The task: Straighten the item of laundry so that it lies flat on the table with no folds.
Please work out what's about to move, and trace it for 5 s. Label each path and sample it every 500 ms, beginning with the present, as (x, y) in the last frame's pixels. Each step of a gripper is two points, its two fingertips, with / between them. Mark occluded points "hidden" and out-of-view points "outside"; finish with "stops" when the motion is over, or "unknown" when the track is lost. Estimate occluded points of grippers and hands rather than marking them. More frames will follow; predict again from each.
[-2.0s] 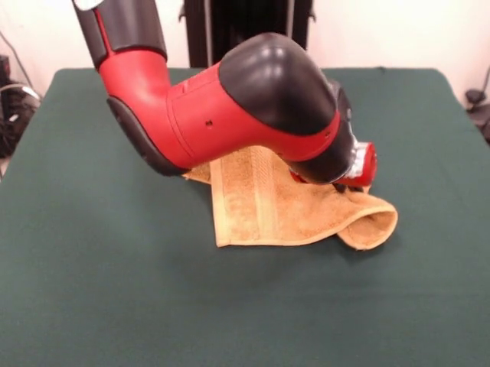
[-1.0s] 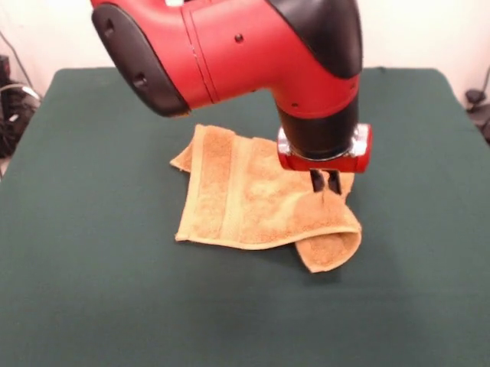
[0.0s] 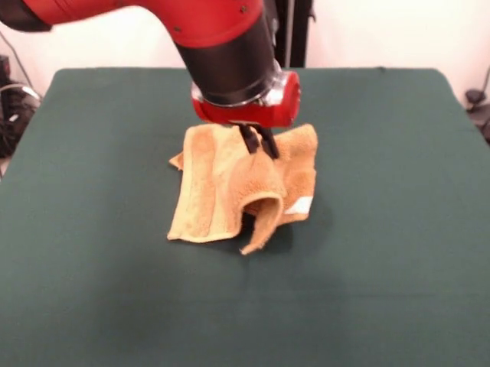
orange towel: (243, 182) (242, 180) (244, 176) (252, 153) (249, 117) (239, 100) (286, 109) (370, 133) (343, 170) (266, 197) (230, 203)
gripper: (271, 160)/(270, 160) (273, 153)/(272, 153) (281, 147)/(280, 147) (284, 94)/(284, 94) (248, 21)/(247, 21) outside outside (416, 16)/(414, 16) (378, 71)/(376, 71) (265, 126)/(264, 126) (239, 134)/(238, 134)

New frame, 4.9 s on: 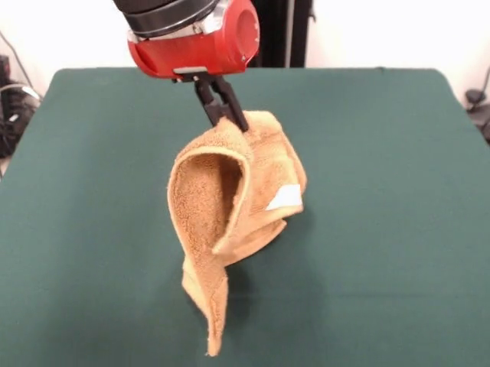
orange towel: (230, 203) (235, 206) (219, 168) (142, 184) (153, 205) (150, 200) (141, 186) (135, 181) stops
gripper: (238, 133)/(237, 133) (257, 126)/(256, 126) (223, 81)/(222, 81) (133, 113)/(132, 113) (156, 167)/(155, 167) (168, 159)/(168, 159) (135, 125)/(134, 125) (113, 117)/(112, 117) (119, 125)/(118, 125) (125, 125)/(124, 125) (129, 125)/(128, 125)

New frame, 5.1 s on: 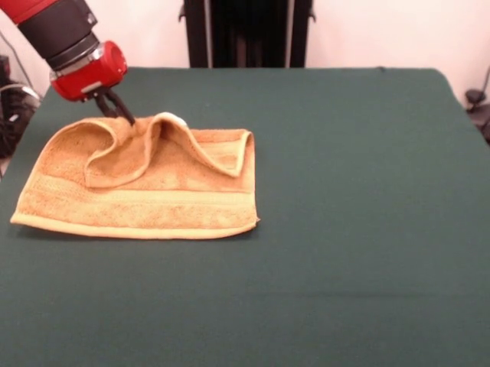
orange towel: (137, 180) (140, 177) (140, 177) (142, 175) (145, 173) (145, 172) (147, 172) stops
gripper: (129, 125)/(129, 126) (138, 129)/(138, 129) (138, 129)/(138, 129) (139, 125)/(139, 125) (145, 122)/(145, 122) (145, 120)/(145, 121) (142, 119)/(142, 120) (150, 120)/(149, 120) (159, 115)/(141, 125) stops

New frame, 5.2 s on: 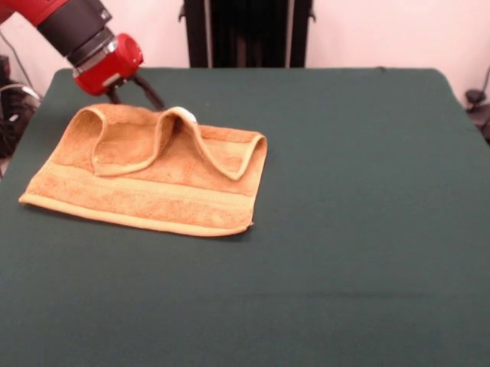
gripper: (161, 109)/(143, 120) (163, 24)/(147, 43) outside (285, 9)/(254, 32) (326, 89)/(295, 106) (278, 106)/(246, 120) (255, 53)/(221, 70) (256, 37)/(219, 55) (272, 109)/(235, 125) (277, 159)/(239, 174) (271, 168)/(234, 182)

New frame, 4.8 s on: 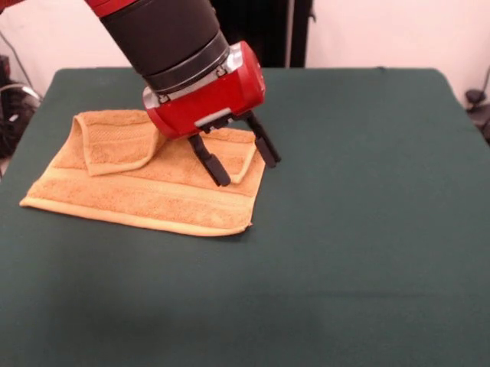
gripper: (276, 167)/(238, 182) (264, 165)/(227, 180) (199, 132)/(164, 145) (184, 131)/(150, 142) (227, 139)/(194, 149) (244, 146)/(212, 157) (238, 163)/(211, 173) (241, 161)/(213, 171) (216, 141)/(185, 150) (211, 148)/(181, 156) (238, 161)/(212, 170)

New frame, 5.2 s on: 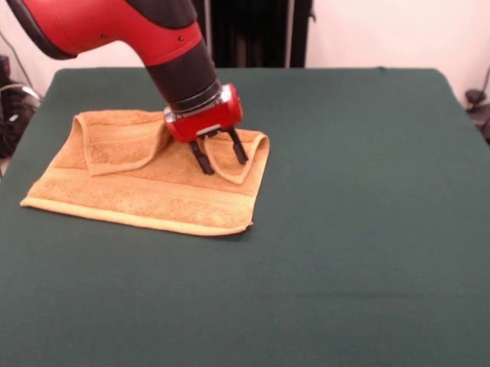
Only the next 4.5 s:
orange towel: (150, 172) (150, 172) (149, 171) (150, 170) (155, 163) stops
gripper: (244, 164)/(218, 172) (241, 165)/(217, 174) (238, 162)/(214, 172) (229, 135)/(205, 144) (253, 95)/(230, 106) (279, 69)/(258, 82) (283, 30)/(261, 45) (247, 25)/(228, 39) (256, 76)/(232, 88) (255, 130)/(228, 142)

